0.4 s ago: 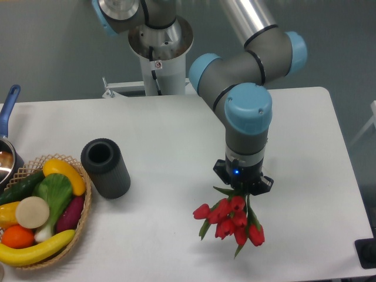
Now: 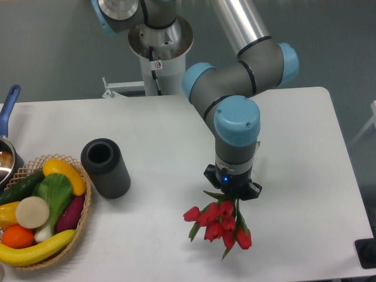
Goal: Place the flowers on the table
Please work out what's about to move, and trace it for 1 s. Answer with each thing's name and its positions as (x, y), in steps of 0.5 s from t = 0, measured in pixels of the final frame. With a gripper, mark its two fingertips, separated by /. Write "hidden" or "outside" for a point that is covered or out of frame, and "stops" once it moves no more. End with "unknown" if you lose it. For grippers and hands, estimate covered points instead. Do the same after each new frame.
bouquet of red tulips: (227, 209) (214, 211) (198, 219)
robot gripper: (229, 193)/(237, 196) (216, 198)/(224, 200) (197, 196)/(226, 210)

